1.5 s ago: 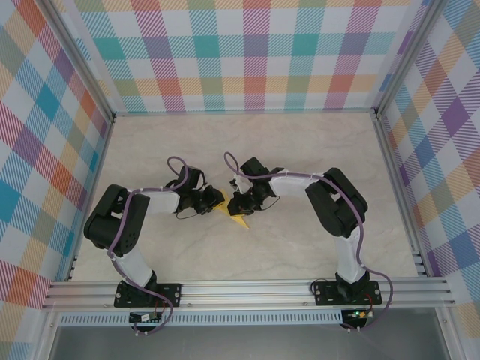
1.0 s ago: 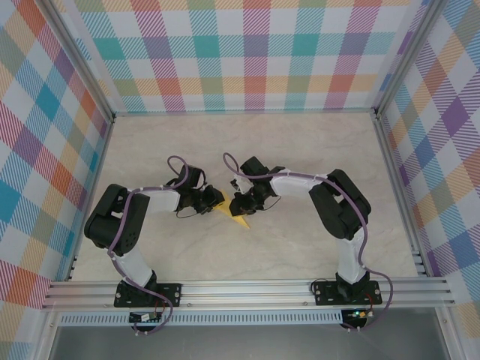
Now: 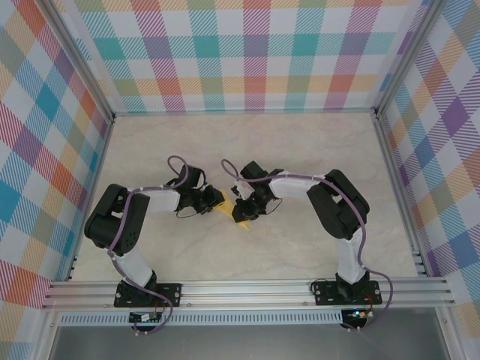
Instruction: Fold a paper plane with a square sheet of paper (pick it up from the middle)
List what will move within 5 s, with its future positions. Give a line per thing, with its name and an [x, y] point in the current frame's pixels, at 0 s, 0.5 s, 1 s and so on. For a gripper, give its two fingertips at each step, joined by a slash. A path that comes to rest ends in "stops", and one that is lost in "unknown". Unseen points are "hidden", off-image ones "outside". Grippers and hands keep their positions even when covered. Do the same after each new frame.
robot's left gripper: [222, 204]/[224, 201] [222, 204]/[224, 202] [222, 205]/[225, 203] [222, 205]/[225, 203] [222, 205]/[225, 203] [222, 204]/[225, 202] [222, 204]/[225, 202] [223, 205]/[225, 203] [223, 205]/[225, 203] [228, 204]/[231, 202] [230, 212]/[232, 210]
robot's right gripper: [235, 223]/[237, 222] [238, 226]/[240, 226] [243, 230]/[245, 230] [251, 226]/[253, 226] [232, 213]/[234, 213] [233, 220]/[235, 220] [248, 234]/[250, 233] [236, 213]/[238, 213] [236, 218]/[236, 218] stops

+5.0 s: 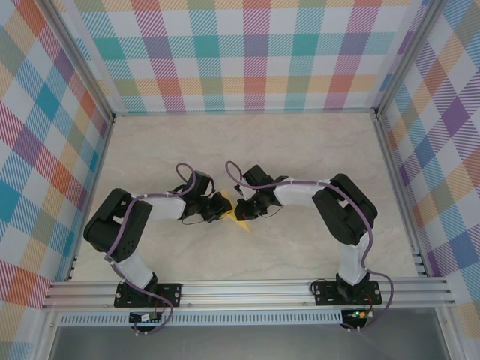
yellow paper plane: [228, 208] [228, 207] [228, 207] [228, 207] [228, 206] [228, 205] [228, 205] [228, 205] [229, 205] [238, 200] [247, 194]
robot's left gripper: [230, 212]/[232, 210] [229, 211]/[231, 209] [222, 202]/[224, 201] [212, 197]/[214, 196] [198, 190]/[200, 188] [183, 187]/[194, 180] [209, 204]/[223, 198] [221, 205]/[232, 201] [226, 207]/[228, 206] [228, 191]/[228, 191] [241, 187]/[241, 187]
robot's right gripper: [238, 219]/[238, 219] [238, 219]/[238, 219] [239, 219]/[239, 219] [239, 219]/[239, 219] [238, 218]/[238, 218] [236, 188]/[249, 186] [265, 184]/[290, 182] [275, 187]/[300, 186] [275, 186]/[300, 186] [273, 187]/[298, 187] [265, 173]/[286, 176]

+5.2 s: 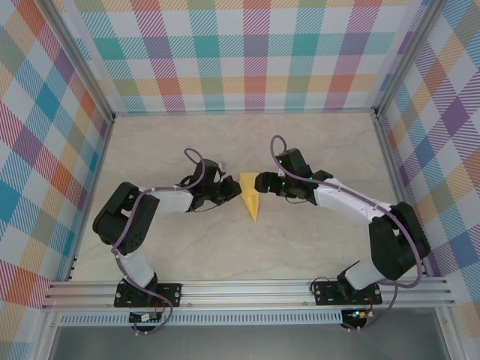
yellow paper plane: [251, 192] [247, 195] [243, 198] [242, 199] [242, 199] [242, 199] [242, 199] [242, 199] [242, 196] [242, 193] [239, 164]
robot's left gripper: [241, 190]/[241, 190] [232, 200]/[232, 200] [232, 199]/[233, 199] [232, 200]/[232, 200] [232, 200]/[232, 200] [232, 200]/[232, 200] [232, 200]/[232, 200] [230, 199]/[232, 198] [199, 196]/[209, 188] [179, 210]/[199, 195] [175, 210]/[196, 195]
robot's right gripper: [258, 185]/[276, 188] [239, 200]/[252, 200] [238, 205]/[251, 204] [238, 206]/[252, 204] [235, 203]/[250, 200] [236, 205]/[248, 203] [240, 209]/[248, 208] [243, 210]/[247, 209] [244, 210]/[246, 210] [245, 202]/[245, 202] [241, 171]/[241, 171]

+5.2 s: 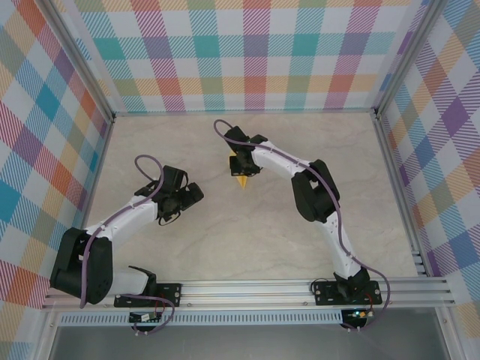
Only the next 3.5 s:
robot's left gripper: [175, 210]/[196, 195] [175, 210]/[197, 196] [176, 210]/[198, 196] [166, 190]/[190, 176] [132, 175]/[159, 162] [121, 192]/[147, 179] [138, 182]/[165, 177] [145, 180]/[170, 176]
robot's right gripper: [240, 172]/[241, 172] [238, 174]/[240, 174] [238, 174]/[241, 173] [239, 143]/[257, 143] [307, 145]/[337, 149] [333, 178]/[360, 184] [319, 173]/[345, 175] [318, 173]/[343, 173]

